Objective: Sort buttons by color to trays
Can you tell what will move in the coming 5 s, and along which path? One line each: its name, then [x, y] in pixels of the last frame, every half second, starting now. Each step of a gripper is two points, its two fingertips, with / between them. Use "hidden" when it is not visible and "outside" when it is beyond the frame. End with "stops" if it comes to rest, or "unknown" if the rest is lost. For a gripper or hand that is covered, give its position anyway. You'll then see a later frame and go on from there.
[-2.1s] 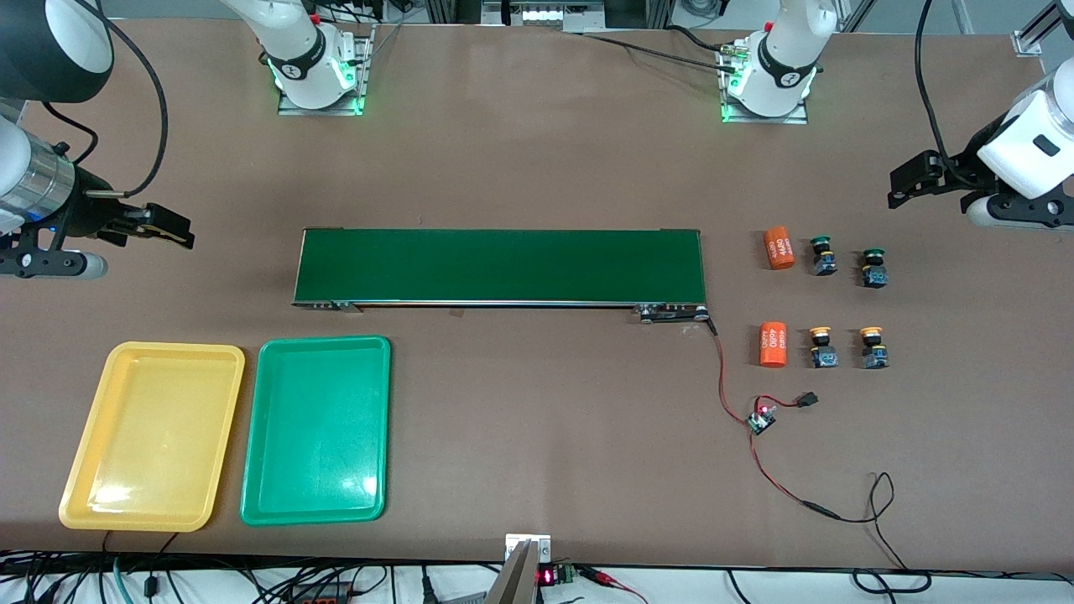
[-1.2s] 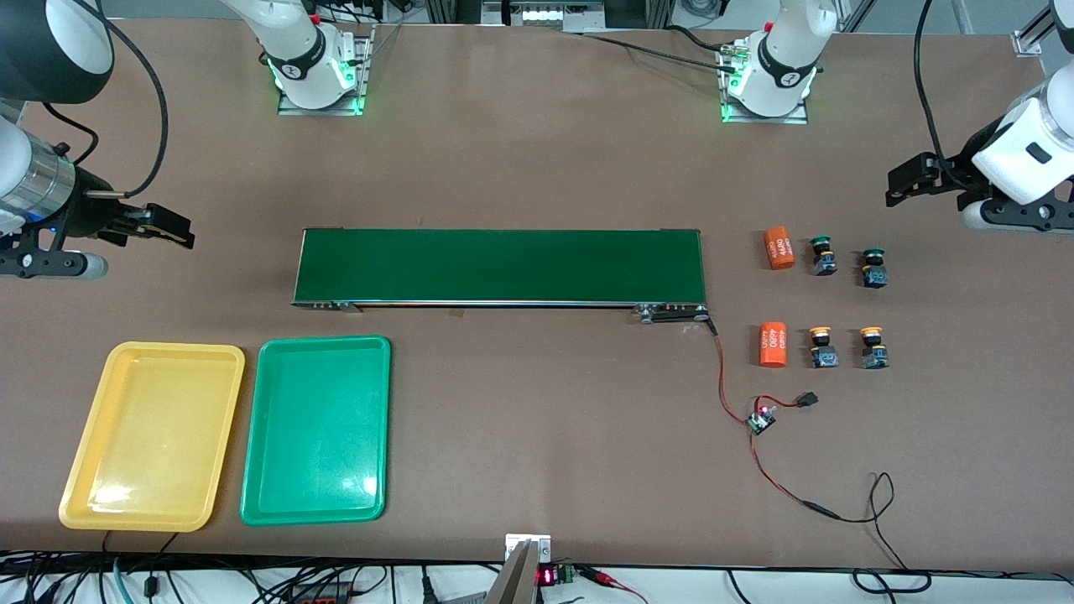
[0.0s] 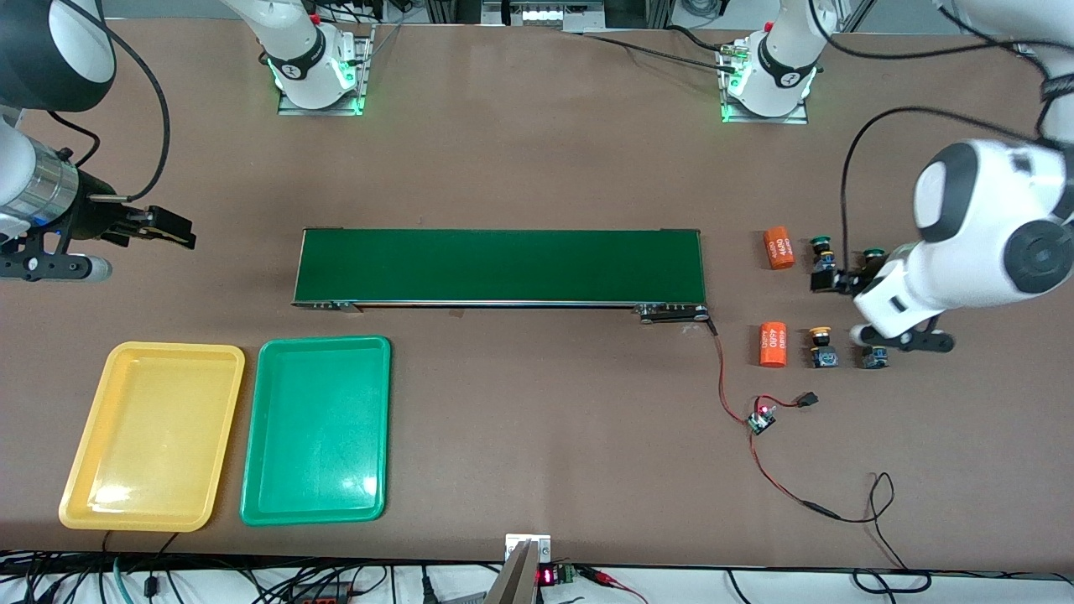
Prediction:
orange cylinder: [774, 344] [774, 344] [774, 344] [782, 343] [801, 342] [778, 330] [703, 293] [664, 270] [655, 263] [652, 263] [644, 263]
robot's left gripper: [815, 288]/[867, 293] [775, 331]/[823, 338] [759, 335]/[803, 342] [759, 338]/[782, 342] [789, 328]/[815, 333] [770, 308]/[794, 322] [703, 267]/[713, 291] [675, 258]/[678, 282] [672, 254]/[674, 281] [676, 242]/[680, 287] [732, 234]/[759, 276]
robot's right gripper: [130, 241]/[190, 243] [145, 225]/[204, 227] [149, 216]/[208, 218] stops

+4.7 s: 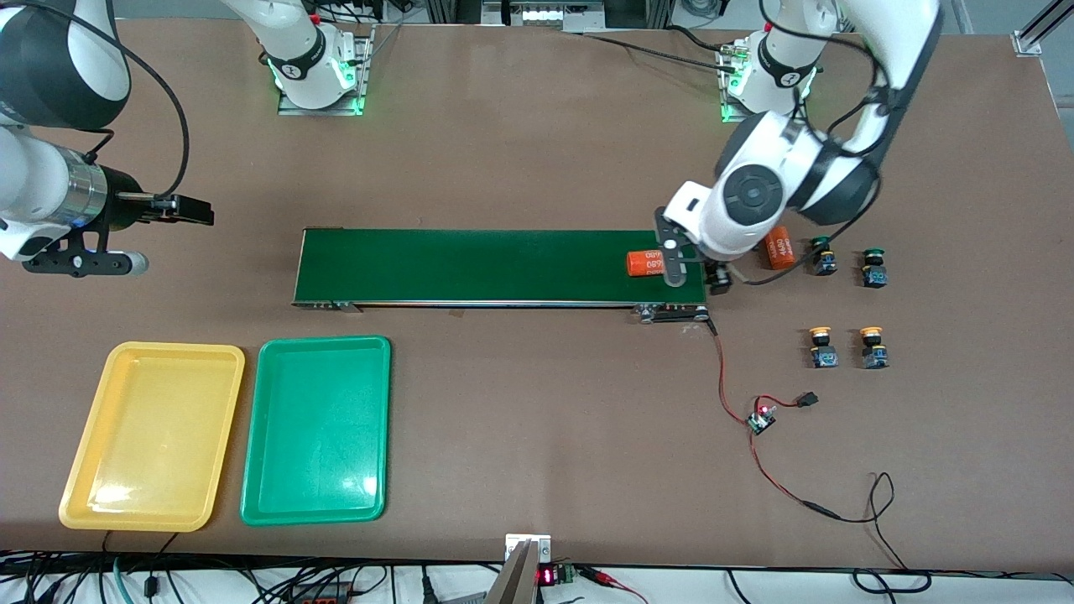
orange cylinder: [649, 263] [640, 262] [630, 262] [620, 262] [611, 262] [602, 262] [592, 262] [582, 262] [572, 262] [562, 262] [552, 262]
orange cylinder: [779, 248] hidden hidden [779, 248] [779, 248] [779, 248] hidden hidden hidden hidden [657, 264]
robot's left gripper: [701, 234]/[713, 280] [749, 242]/[789, 273] [763, 242]/[811, 253] [768, 248]/[815, 255] [760, 246]/[802, 250] [766, 246]/[788, 247] [781, 252]/[805, 254] [761, 256]/[785, 265] [715, 243]/[728, 264] [681, 259]/[684, 283] [670, 255]/[672, 281]

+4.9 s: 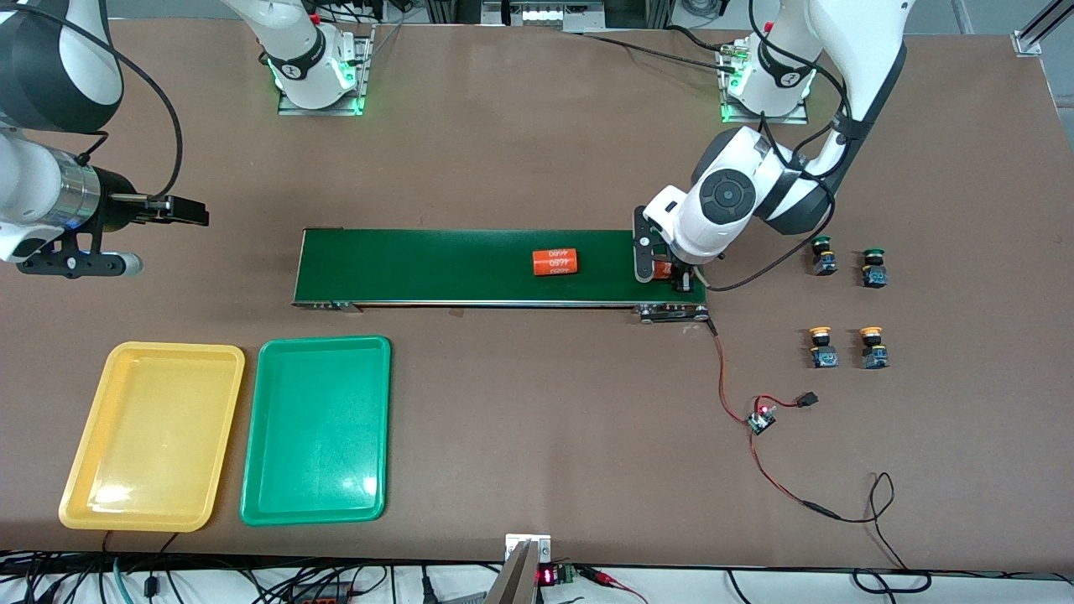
orange cylinder: [554, 262] [544, 262] [534, 262] [525, 262] [515, 262] [505, 262] [495, 262] [487, 262] [475, 262] [467, 262] [457, 262]
orange cylinder: [658, 265] [655, 260] [650, 260] [640, 260] [631, 260] [621, 260] [611, 260] [601, 260] [591, 260] [582, 260] [571, 260]
yellow-capped button: [822, 347] [822, 347] [822, 347] [822, 347] [822, 347] [822, 347] [822, 347] [821, 344] [832, 336] [736, 302] [666, 271]
robot's left gripper: [670, 257]/[672, 279] [671, 245]/[674, 288] [701, 233]/[723, 276] [761, 268]/[807, 295] [817, 315]/[866, 320] [817, 367]/[865, 368] [801, 360]/[843, 361] [809, 352]/[827, 351] [819, 345]/[838, 344] [724, 313]/[744, 313] [641, 273]/[661, 273]

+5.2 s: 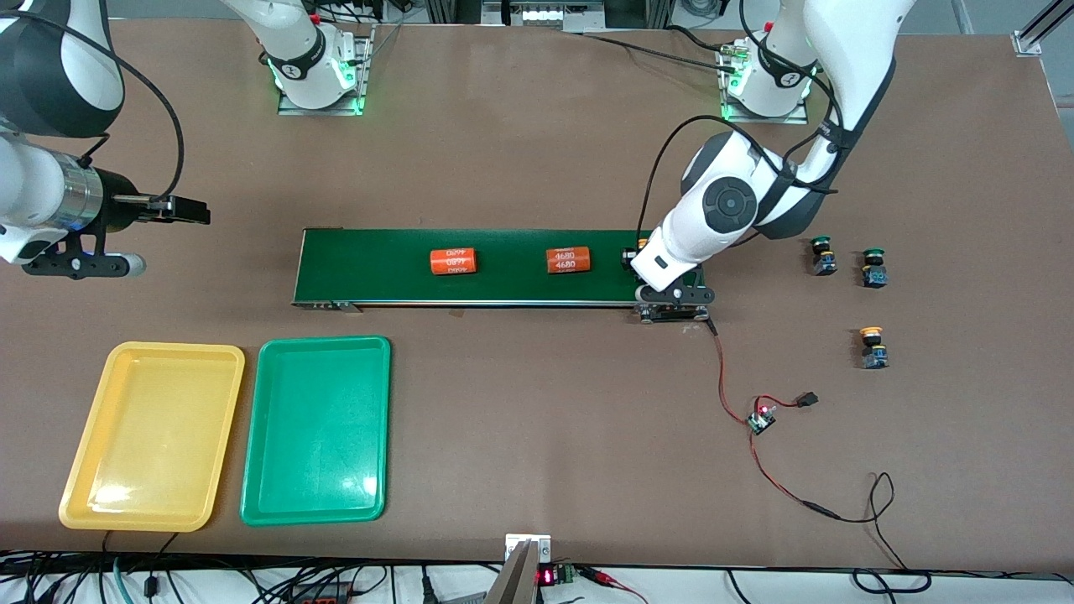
orange cylinder: [453, 262] [443, 262] [433, 262] [424, 262] [413, 262] [403, 262] [393, 262] [384, 262] [374, 262] [364, 262] [353, 260]
orange cylinder: [567, 260] [559, 260] [549, 260] [538, 260] [528, 260] [519, 260] [509, 260] [499, 260] [488, 260] [478, 260] [467, 260]
yellow-capped button: [643, 260] [642, 259] [637, 260] [629, 260] [619, 260] [609, 260] [600, 260] [590, 260] [579, 260] [569, 260] [559, 260]
yellow-capped button: [873, 347] [873, 347] [873, 347] [873, 347] hidden [873, 347] [873, 347] [872, 346] [878, 342] [860, 323] [761, 292]
robot's left gripper: [633, 270]/[652, 270] [634, 268]/[654, 269] [625, 270]/[668, 270] [687, 286]/[736, 283] [832, 348]/[886, 345] [857, 356]/[906, 356] [856, 366]/[902, 369] [856, 359]/[880, 361] [866, 355]/[881, 356] [851, 335]/[868, 338] [747, 306]/[765, 308]
robot's right gripper: [148, 216]/[205, 218] [148, 216]/[205, 218] [148, 216]/[205, 218] [148, 215]/[205, 217] [148, 215]/[205, 217] [147, 215]/[204, 217] [147, 215]/[204, 217] [147, 215]/[204, 217] [170, 210]/[224, 211] [199, 200]/[251, 200] [251, 199]/[304, 200]

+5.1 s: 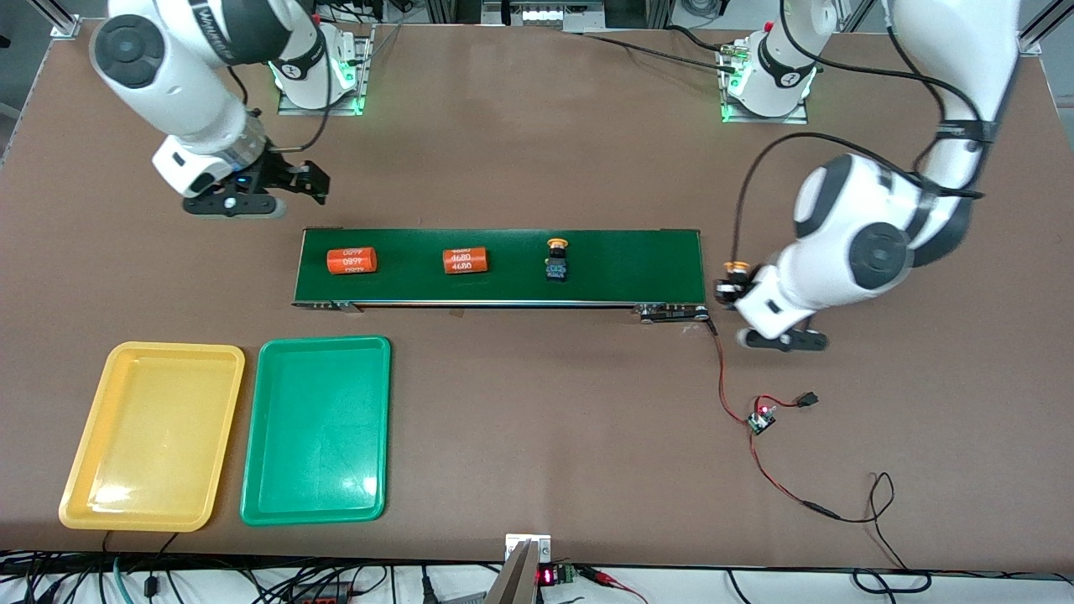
orange cylinder: [351, 260] [341, 260] [331, 260] [321, 260] [311, 260] [300, 260] [285, 264] [263, 291] [254, 298] stops
orange cylinder: [465, 260] [455, 260] [445, 260] [435, 260] [425, 260] [414, 260] [405, 260] [395, 260] [386, 260] [376, 260] [366, 260]
yellow-capped button: [557, 260] [547, 260] [537, 260] [526, 260] [516, 260] [506, 260] [495, 260] [486, 260] [476, 260] [466, 260] [457, 260]
yellow-capped button: [735, 285] [668, 267] [655, 264] [643, 262] [635, 262] [626, 263] [616, 263] [607, 263] [597, 263] [587, 263] [577, 263]
robot's left gripper: [724, 299]/[741, 300] [659, 281]/[675, 281] [647, 276]/[664, 276] [635, 278]/[678, 276] [664, 289]/[711, 281] [777, 300]/[829, 301] [834, 287]/[884, 292] [818, 272]/[862, 276] [805, 263]/[847, 265] [813, 263]/[830, 264] [836, 269]/[852, 270]
robot's right gripper: [266, 200]/[318, 200] [284, 202]/[336, 202] [279, 199]/[330, 199] [276, 200]/[328, 200] [300, 205]/[351, 209] [367, 213]/[416, 219] [399, 230]/[447, 234] [410, 238]/[458, 239] [417, 246]/[464, 246] [429, 256]/[474, 255] [435, 269]/[478, 266]

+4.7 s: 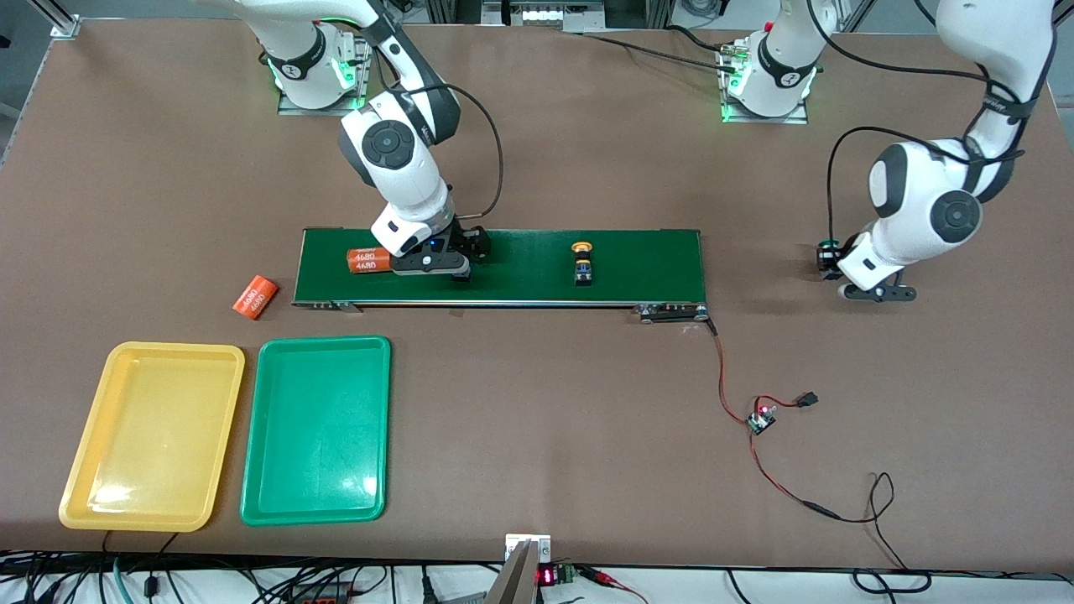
orange cylinder: [371, 260] [361, 260] hidden [339, 263] [331, 263] [321, 263] [312, 261] [302, 258] [284, 259] [260, 262] [262, 248]
yellow-capped button: [461, 260] [453, 260] [426, 267] [297, 295] [195, 323] [159, 352] [150, 370] [150, 378] stops
yellow-capped button: [582, 263] [572, 263] [562, 263] [553, 263] [543, 263] [534, 263] [523, 263] [512, 263] [502, 263] [493, 263] [482, 263]
green-capped button: [829, 258] [829, 260] [728, 261] [667, 263] [648, 265] [640, 265] [631, 265] [623, 265] [613, 265] [602, 265] [592, 265]
robot's left gripper: [821, 267]/[836, 267] [821, 272]/[839, 272] [718, 270]/[735, 270] [656, 275]/[672, 275] [644, 274]/[660, 274] [627, 275]/[669, 272] [658, 273]/[706, 266] [777, 292]/[827, 290] [845, 278]/[893, 282] [856, 284]/[900, 293] [851, 274]/[892, 281]
robot's right gripper: [433, 262]/[477, 260] [434, 277]/[464, 274] [417, 280]/[438, 279] [291, 314]/[315, 311] [177, 340]/[200, 335] [152, 377]/[176, 372] [124, 392]/[149, 386] [126, 398]/[156, 391] [113, 396]/[168, 385] [183, 310]/[234, 308] [296, 252]/[344, 258]

